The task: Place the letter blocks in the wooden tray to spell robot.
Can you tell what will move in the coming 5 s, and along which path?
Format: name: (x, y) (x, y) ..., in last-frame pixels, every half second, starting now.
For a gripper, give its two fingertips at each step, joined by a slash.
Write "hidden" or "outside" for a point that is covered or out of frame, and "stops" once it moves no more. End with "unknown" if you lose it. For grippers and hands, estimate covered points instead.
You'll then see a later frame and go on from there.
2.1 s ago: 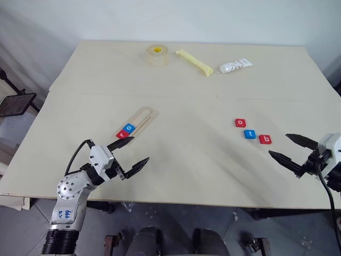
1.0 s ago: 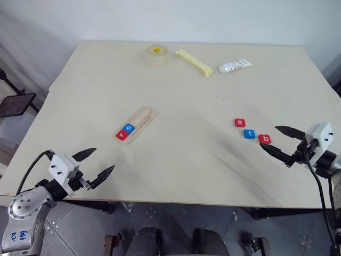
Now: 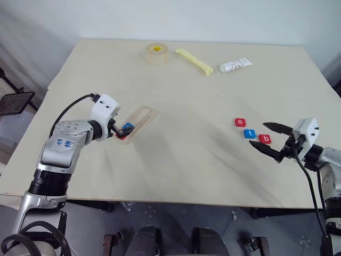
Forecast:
wooden tray: (136, 125) (136, 124) (136, 124) (133, 124) (134, 124) (148, 123) (185, 141) (215, 156) stops
red r block: (122, 135) (122, 134) (121, 134) (118, 134) (120, 134) (132, 131) (166, 143) (192, 153) stops
blue o block: (128, 129) (129, 128) (128, 127) (125, 128) (126, 128) (140, 126) (175, 141) (204, 153) stops
left gripper: (117, 114)/(135, 127) (119, 119)/(136, 131) (118, 121)/(136, 132) (115, 124)/(132, 135) (115, 127)/(132, 138) (128, 124)/(143, 137) (166, 135)/(173, 152) (197, 144)/(198, 164) (198, 142)/(199, 165) (191, 136)/(195, 161) (175, 142)/(179, 169)
right gripper: (263, 124)/(249, 141) (262, 123)/(249, 141) (262, 122)/(249, 140) (262, 122)/(248, 139) (259, 123)/(246, 140) (260, 124)/(246, 140) (277, 135)/(260, 151) (290, 143)/(271, 158) (293, 140)/(272, 155) (292, 135)/(271, 148) (292, 141)/(271, 150)

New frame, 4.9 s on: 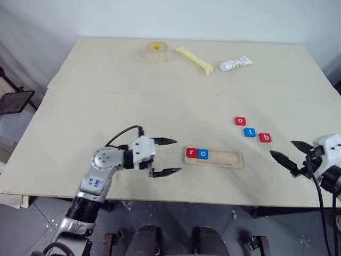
red b block: (265, 138) (265, 138) (265, 138) (265, 140) (266, 142) (265, 147) (264, 157) (263, 158) (264, 159) (264, 159) (262, 157)
left gripper: (177, 141)/(182, 169) (166, 142)/(170, 169) (164, 139)/(170, 164) (164, 138)/(170, 163) (163, 139)/(169, 164) (162, 140)/(168, 165) (165, 138)/(169, 163) (165, 138)/(169, 164) (165, 141)/(169, 167) (165, 144)/(170, 171) (166, 146)/(171, 172)
right gripper: (291, 141)/(270, 150) (298, 143)/(275, 150) (296, 140)/(273, 146) (284, 138)/(265, 142) (278, 141)/(262, 144) (271, 147)/(259, 148) (271, 157)/(257, 157) (274, 155)/(252, 161) (271, 152)/(256, 165) (264, 153)/(258, 165) (257, 151)/(256, 162)

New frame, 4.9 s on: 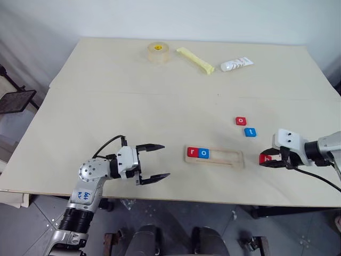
red b block: (265, 159) (248, 150) (228, 147) (216, 151) (214, 154) stops
left gripper: (165, 147)/(170, 173) (170, 142)/(175, 169) (171, 141)/(176, 167) (170, 141)/(175, 167) (170, 141)/(174, 168) (170, 141)/(174, 167) (169, 140)/(174, 166) (169, 137)/(173, 161) stops
right gripper: (261, 153)/(259, 164) (244, 144)/(242, 155) (224, 141)/(222, 153) (212, 144)/(210, 155) (210, 147)/(209, 159) (212, 144)/(211, 162) (242, 127)/(232, 146) (284, 133)/(268, 147) (292, 135)/(275, 149) (288, 132)/(272, 146) (269, 119)/(252, 130)

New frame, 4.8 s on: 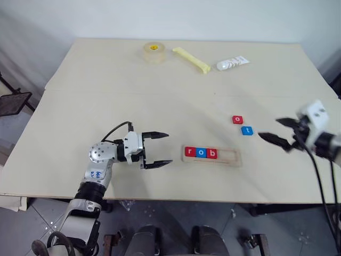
red o block: (238, 119) (238, 120) (240, 119) (252, 119) (269, 134) (266, 156) (266, 158) (266, 158) (265, 159) (247, 151) (239, 151)
left gripper: (169, 135)/(173, 161) (169, 137)/(173, 163) (168, 138)/(173, 164) (169, 138)/(173, 164) (169, 138)/(173, 163) (170, 138)/(173, 164) (170, 140)/(174, 166) (171, 143)/(175, 169) stops
right gripper: (275, 119)/(258, 133) (258, 117)/(243, 126) (246, 115)/(232, 120) (257, 116)/(244, 117) (274, 130)/(261, 131) (271, 150)/(256, 151) (274, 150)/(256, 157) (273, 150)/(259, 166) (266, 154)/(259, 166) (248, 145)/(243, 156) (240, 142)/(236, 156)

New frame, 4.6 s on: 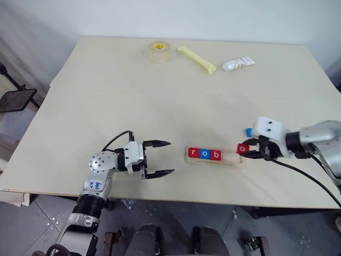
red o block: (243, 149) (238, 152) (232, 155) (227, 157) stops
blue t block: (252, 133) hidden hidden (252, 133) (252, 133) (252, 133) (252, 133) (259, 134) (263, 148) (263, 157) (263, 157)
left gripper: (171, 143)/(175, 170) (171, 143)/(175, 169) (171, 142)/(176, 168) (172, 141)/(177, 166) (174, 140)/(178, 166) (175, 139)/(179, 165) (173, 138)/(177, 164) (173, 138)/(177, 164) (174, 138)/(178, 164) (174, 138)/(178, 165) (174, 141)/(177, 167)
right gripper: (243, 142)/(239, 154) (239, 142)/(236, 157) (236, 141)/(232, 160) (246, 135)/(238, 155) (304, 146)/(286, 160) (286, 132)/(266, 142) (263, 130)/(243, 134) (267, 133)/(252, 136) (270, 147)/(257, 148) (272, 155)/(255, 164) (271, 152)/(261, 171)

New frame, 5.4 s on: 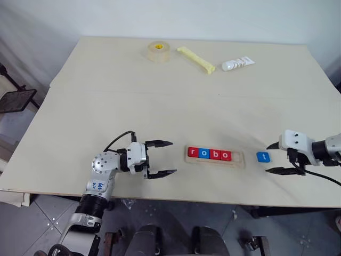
blue t block: (263, 157) (255, 156) (247, 155) (240, 156) stops
left gripper: (173, 143)/(177, 170) (174, 143)/(178, 169) (174, 142)/(178, 168) (174, 142)/(178, 168) (173, 141)/(178, 167) (173, 140)/(178, 166) (171, 140)/(176, 166) (171, 139)/(176, 165) (171, 138)/(177, 164) (167, 135)/(172, 161) (161, 133)/(165, 159)
right gripper: (266, 149)/(265, 171) (257, 149)/(257, 166) (249, 148)/(249, 162) (244, 149)/(243, 162) (252, 145)/(249, 162) (261, 140)/(254, 162) (255, 146)/(251, 161) (242, 146)/(241, 153) (243, 147)/(243, 149) (272, 148)/(269, 159) (294, 149)/(288, 174)

